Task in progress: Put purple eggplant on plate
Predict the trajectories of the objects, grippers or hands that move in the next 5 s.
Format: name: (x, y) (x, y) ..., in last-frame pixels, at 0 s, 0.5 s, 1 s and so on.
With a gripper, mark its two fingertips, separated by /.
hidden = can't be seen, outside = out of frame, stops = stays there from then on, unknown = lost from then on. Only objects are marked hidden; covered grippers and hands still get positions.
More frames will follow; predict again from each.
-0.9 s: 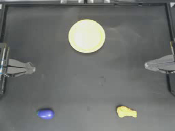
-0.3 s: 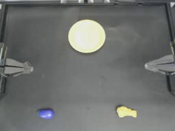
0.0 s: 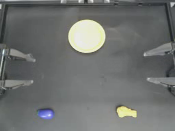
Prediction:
purple eggplant: (46, 114) (46, 114) (46, 114) (46, 114) (46, 114) (46, 114) hidden hidden hidden (55, 82) (59, 47)
left gripper: (35, 60)/(33, 81) (39, 70)/(36, 91) (42, 80)/(39, 100) (44, 91)/(42, 110) (46, 100)/(44, 119) (47, 103)/(45, 122) (46, 104)/(45, 122) (46, 107)/(45, 119) (52, 98)/(51, 109) (58, 76)/(57, 88) (62, 41)/(64, 53)
right gripper: (144, 54)/(147, 79) (143, 55)/(147, 78) (143, 56)/(146, 78) (144, 56)/(147, 78) (145, 56)/(148, 78) (145, 56)/(148, 78) (144, 56)/(147, 78) (144, 56)/(147, 78) (144, 56)/(147, 78) (143, 57)/(146, 78) (140, 57)/(143, 79)

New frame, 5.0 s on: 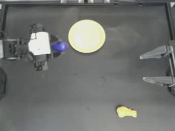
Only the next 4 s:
purple eggplant: (59, 47) (69, 32) hidden hidden (85, 30) hidden hidden (86, 29) (86, 29)
left gripper: (62, 41)/(64, 53) (70, 27)/(73, 37) (80, 25)/(82, 35) (82, 25)/(84, 35) (85, 25)/(87, 34) (86, 24)/(89, 37) (87, 24)/(90, 40) (87, 16)/(91, 33) (83, 16)/(87, 34)
right gripper: (140, 57)/(143, 79) (139, 57)/(142, 79) (136, 58)/(139, 79) stops

